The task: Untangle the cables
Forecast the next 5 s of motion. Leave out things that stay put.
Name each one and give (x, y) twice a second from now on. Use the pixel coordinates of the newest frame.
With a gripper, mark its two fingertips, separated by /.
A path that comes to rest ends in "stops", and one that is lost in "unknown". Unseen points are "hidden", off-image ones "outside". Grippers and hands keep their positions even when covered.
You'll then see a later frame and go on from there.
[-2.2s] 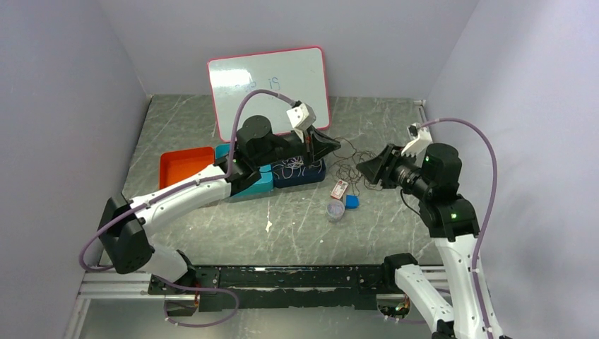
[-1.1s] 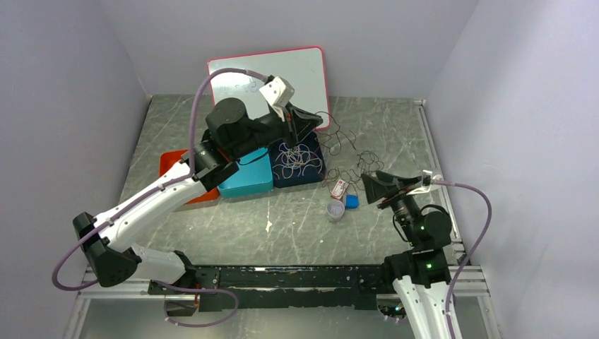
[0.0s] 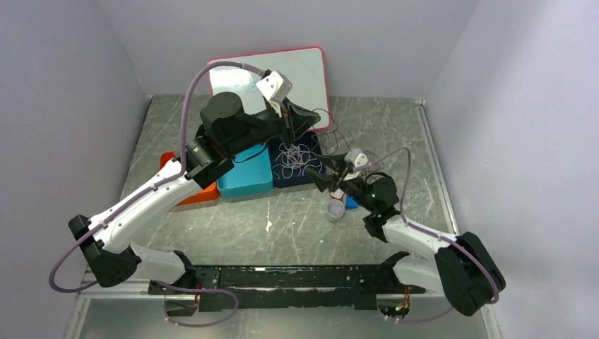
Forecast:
thin black cable: (334, 142) (315, 124) (285, 107) (248, 98) (227, 96) (228, 102) (236, 114) (237, 130) (238, 152) (241, 159) (243, 160)
robot's left gripper: (319, 116)/(320, 116) (313, 107)/(313, 107) (252, 74)/(252, 75) (218, 71)/(218, 71) (194, 68)/(194, 68) (208, 78)/(208, 78) (219, 91)/(219, 91) (225, 109)/(225, 109) (234, 127)/(234, 127) (239, 151)/(239, 152) (233, 158)/(243, 159)
robot's right gripper: (305, 167)/(315, 155) (316, 158)/(318, 156) (331, 158)/(333, 158) (335, 170)/(341, 169) (332, 175)/(347, 174) (332, 160)/(349, 158) (340, 162)/(358, 158) (340, 166)/(359, 163) (339, 169)/(358, 166) (339, 170)/(357, 167) (339, 173)/(357, 171)

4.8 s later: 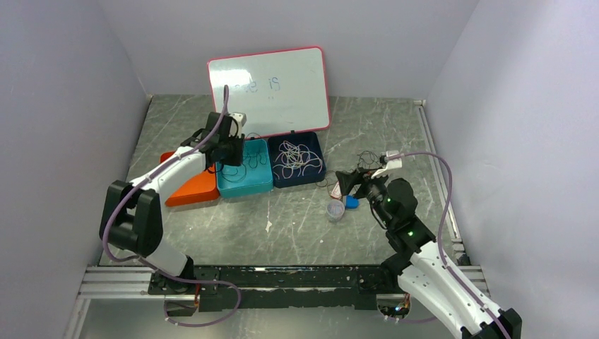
robot's left gripper: (236, 159)/(242, 161) (225, 147)/(241, 150) (226, 151)/(241, 153) (235, 130)/(248, 134) (242, 133)/(252, 139) (243, 134)/(251, 139) (250, 140)/(253, 142) (250, 138)/(253, 140) (251, 137)/(252, 137) (251, 140)/(251, 140) (249, 154)/(252, 155)
robot's right gripper: (338, 171)/(356, 169) (343, 168)/(362, 169) (337, 175)/(356, 176) (331, 182)/(350, 181) (329, 185)/(347, 183) stops

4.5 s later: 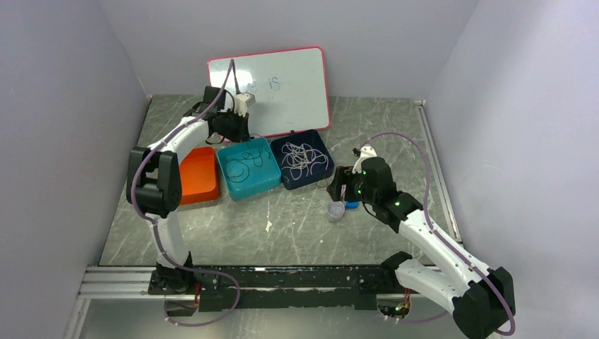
robot's left gripper: (251, 140)/(251, 140) (249, 154)/(252, 155) (250, 151)/(256, 153) (245, 151)/(254, 152) (237, 147)/(247, 150) (246, 145)/(251, 147) (249, 153)/(249, 153) (246, 162)/(246, 162) (242, 154)/(246, 155) (234, 151)/(240, 152) (229, 161)/(236, 162)

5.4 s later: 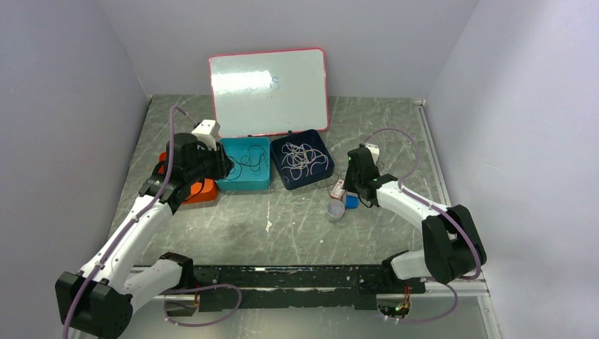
thin black cable: hidden hidden hidden (357, 174) (358, 171) (359, 165) (359, 158) (361, 146) (350, 135) (319, 126) (289, 118)
robot's left gripper: (227, 163)/(234, 164) (227, 164)/(234, 165) (227, 165)/(233, 166) (227, 165)/(233, 166) (242, 154)/(251, 158) (297, 141)/(305, 150) (328, 134)/(338, 151) (342, 129)/(350, 150) (337, 137)/(344, 156) (258, 147)/(276, 156) (220, 176)/(239, 179)
robot's right gripper: (347, 183)/(353, 184) (343, 182)/(349, 183) (341, 183)/(346, 184) (348, 179)/(348, 179) (360, 153)/(360, 154) (376, 126)/(376, 126) (372, 114)/(372, 114) (360, 120)/(360, 120) (355, 122)/(355, 122) (328, 114)/(329, 114) (278, 110)/(278, 110)

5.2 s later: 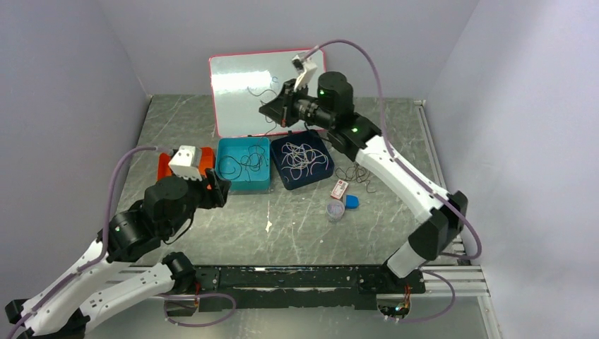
thin black cable: (276, 114) (264, 132) (252, 150) (242, 165) stops
robot's left gripper: (211, 178)/(230, 181) (203, 181)/(222, 183) (200, 182)/(219, 184) (203, 182)/(221, 184) (204, 182)/(223, 185) (206, 182)/(224, 185) (213, 181)/(231, 184) (239, 185)/(255, 190) (249, 188)/(264, 193) stops
robot's right gripper: (260, 109)/(261, 109) (238, 123)/(238, 122) (243, 153)/(243, 153) (241, 159)/(241, 158) (233, 167)/(237, 165) (237, 153)/(248, 146) (268, 156)/(282, 147) (335, 159)/(351, 159) (346, 172)/(357, 174) (341, 173)/(350, 175) (344, 170)/(347, 170)

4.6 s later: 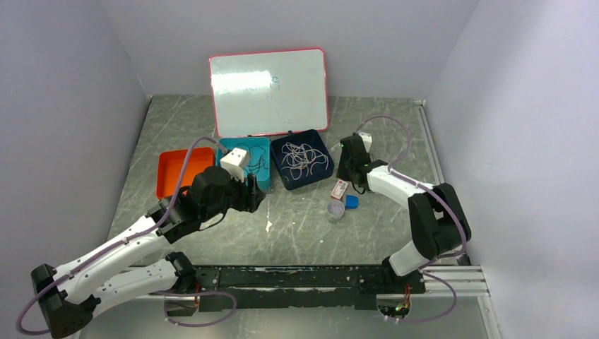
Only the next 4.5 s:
thin brown cable: (355, 174) (354, 173) (354, 170) (355, 164) (351, 160) (343, 162) (337, 166) (334, 167) (330, 169) (317, 169)
robot's left gripper: (250, 188)/(264, 193) (249, 188)/(264, 193) (248, 184)/(264, 190) (263, 167)/(279, 178) (278, 159)/(292, 173) (288, 133)/(302, 155) (305, 142)/(315, 168) (312, 155)/(313, 159) (312, 162)/(312, 162) (306, 161)/(307, 162)
robot's right gripper: (341, 172)/(349, 174) (346, 169)/(347, 169) (358, 153)/(358, 153) (363, 133)/(363, 133) (343, 137)/(343, 137) (325, 142)/(325, 142) (318, 145)/(318, 145) (316, 146)/(316, 147) (317, 145)/(321, 146) (327, 167)/(337, 158)

